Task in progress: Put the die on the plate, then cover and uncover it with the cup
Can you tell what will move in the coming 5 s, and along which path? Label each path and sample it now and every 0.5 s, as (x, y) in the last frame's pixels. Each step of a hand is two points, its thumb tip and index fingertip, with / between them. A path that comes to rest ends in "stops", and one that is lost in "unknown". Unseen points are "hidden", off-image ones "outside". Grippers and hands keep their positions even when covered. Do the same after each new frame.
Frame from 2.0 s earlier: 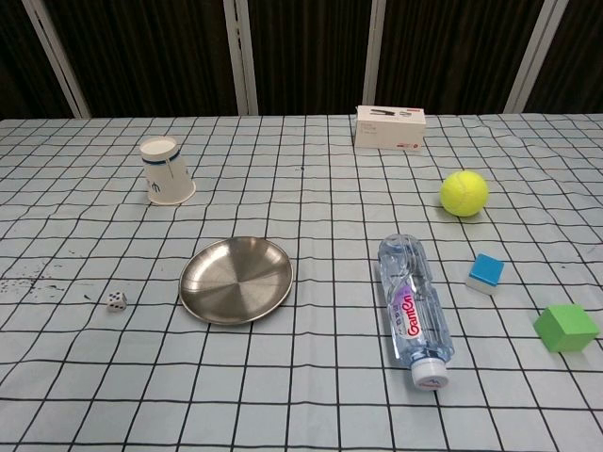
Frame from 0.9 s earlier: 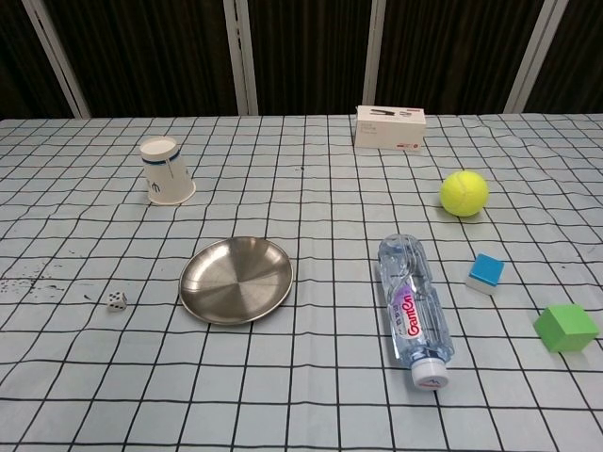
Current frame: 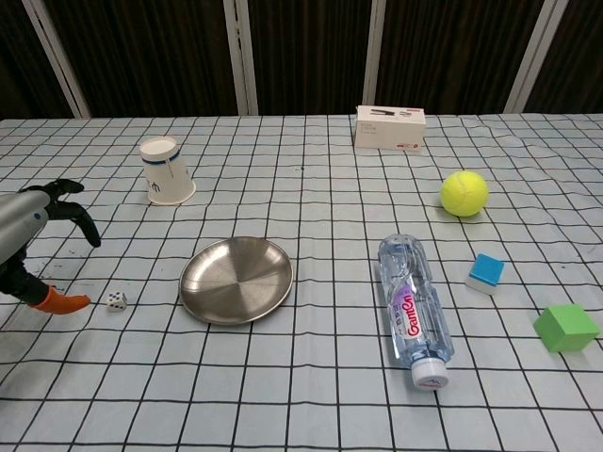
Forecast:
small white die: (117, 301) (117, 301) (117, 301) (117, 301) (117, 301) (118, 300) (117, 301) (119, 288) (168, 263) (211, 267) (233, 269)
silver robot hand with orange thumb: (89, 300)/(97, 245) (99, 312)/(108, 256) (104, 313)/(111, 261) (111, 312)/(116, 273) (113, 315)/(118, 283) (118, 312)/(120, 288) (116, 314)/(119, 291) (118, 300)/(119, 277) (167, 274)/(169, 252) (208, 278)/(212, 257) (231, 290)/(243, 236)

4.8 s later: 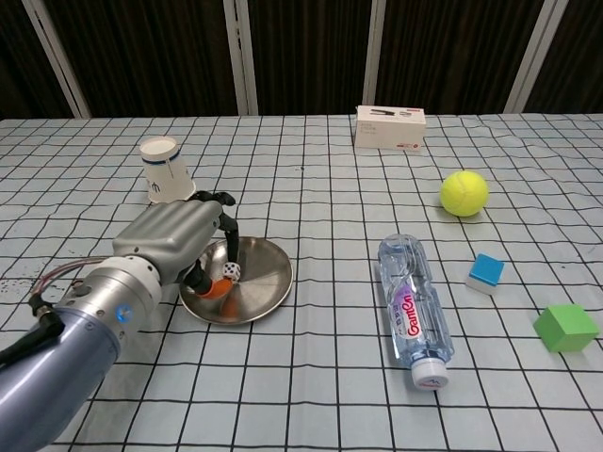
white paper cup with blue stripe: (167, 171) (167, 171) (167, 171) (167, 171) (167, 171) (167, 171) (166, 173) (165, 170) (171, 161) (200, 181) (223, 218)
silver robot hand with orange thumb: (229, 283)/(233, 262) (234, 300)/(258, 197) (166, 186)/(187, 83) (145, 178)/(170, 109) (150, 173)/(170, 117) (162, 178)/(179, 131) (168, 180)/(181, 144) (168, 174)/(177, 145) (174, 164)/(181, 135) (200, 181)/(213, 150) (223, 216)/(242, 184)

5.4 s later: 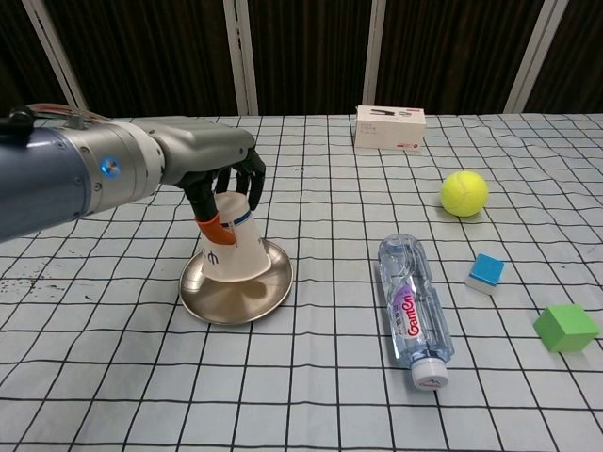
white paper cup with blue stripe: (232, 238) (242, 251) (248, 265) (252, 276) (250, 281) (236, 262) (231, 243) (242, 252) (253, 274) (231, 261) (221, 233)
round steel plate: (236, 281) (236, 280) (239, 286) (242, 293) (243, 296) (239, 287) (235, 274) (237, 278) (243, 292) (235, 284) (229, 277)
silver robot hand with orange thumb: (234, 241)/(252, 208) (245, 256)/(264, 223) (253, 272)/(273, 240) (259, 285)/(278, 254) (258, 288)/(277, 258) (241, 272)/(260, 242) (236, 255)/(254, 225) (250, 263)/(266, 232) (262, 282)/(277, 251) (239, 271)/(256, 243) (227, 244)/(244, 215)

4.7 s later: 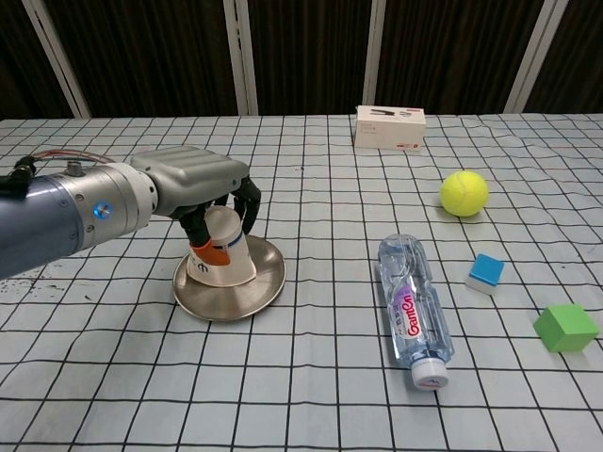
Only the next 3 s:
white paper cup with blue stripe: (220, 248) (221, 220) (163, 183) (145, 182) (144, 199) (127, 208) (123, 209)
silver robot hand with orange thumb: (228, 261)/(245, 233) (227, 230)/(242, 200) (170, 188)/(180, 160) (153, 186)/(159, 160) (151, 201)/(157, 176) (133, 212)/(141, 187) (124, 224)/(153, 158)

